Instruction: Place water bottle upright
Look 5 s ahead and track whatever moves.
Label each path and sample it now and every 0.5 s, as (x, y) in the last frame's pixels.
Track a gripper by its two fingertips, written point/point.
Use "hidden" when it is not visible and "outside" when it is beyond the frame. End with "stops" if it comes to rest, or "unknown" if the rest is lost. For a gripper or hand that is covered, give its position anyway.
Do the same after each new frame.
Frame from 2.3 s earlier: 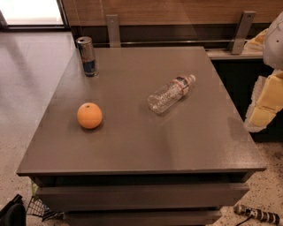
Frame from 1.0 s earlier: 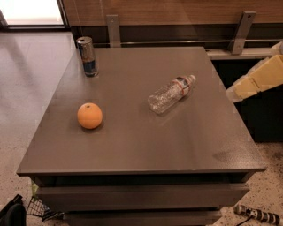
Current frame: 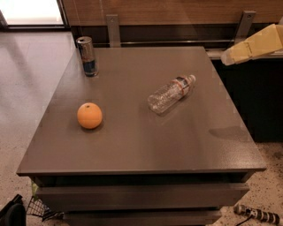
robot gripper with yellow fingers: (224, 59)/(275, 47) (215, 57)/(274, 47) (206, 55)/(273, 48) (192, 54)/(268, 50) (191, 49)/(271, 56) (193, 44)/(271, 68) (191, 41)/(260, 75) (190, 40)/(256, 77) (185, 42)/(249, 81) (175, 46)/(235, 84) (163, 51)/(219, 90)

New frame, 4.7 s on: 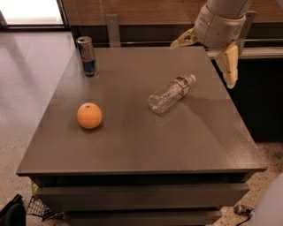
clear plastic water bottle: (171, 94) (171, 94) (171, 94) (171, 94) (171, 94) (168, 94) (165, 95) (165, 92) (165, 90) (175, 74) (185, 53)
robot gripper with yellow fingers: (172, 47)/(231, 86) (159, 53)/(213, 93) (155, 58)/(205, 97) (155, 63)/(202, 100) (156, 68)/(199, 103) (155, 78)/(186, 102) (154, 88)/(172, 101) (155, 87)/(171, 100) (154, 85)/(171, 98) (164, 69)/(182, 83) (174, 49)/(193, 66)

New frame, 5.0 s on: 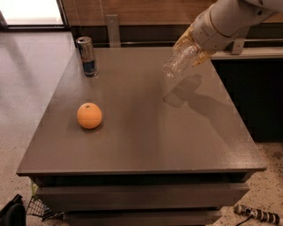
clear plastic water bottle: (185, 53) (191, 39) (195, 30) (200, 24) (201, 25) (201, 25) (200, 25) (199, 25) (199, 26) (196, 32) (194, 38)
robot gripper with yellow fingers: (174, 49)/(193, 66) (182, 35)/(197, 52) (188, 25)/(197, 43) (194, 23)/(200, 38) (194, 26)/(200, 37) (194, 29)/(200, 37) (192, 29)/(199, 36) (191, 30)/(198, 35) (190, 33)/(199, 32) (188, 42)/(198, 36) (186, 52)/(197, 41)

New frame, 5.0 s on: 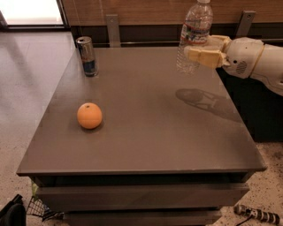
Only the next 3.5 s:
clear plastic water bottle: (194, 38) (189, 43) (183, 50) (178, 58) (175, 67) (174, 73) stops
robot gripper with yellow fingers: (186, 52)/(197, 41) (181, 58)/(192, 45) (176, 65)/(187, 52) (171, 72)/(182, 59) (168, 79)/(179, 67) (167, 84)/(178, 73) stops

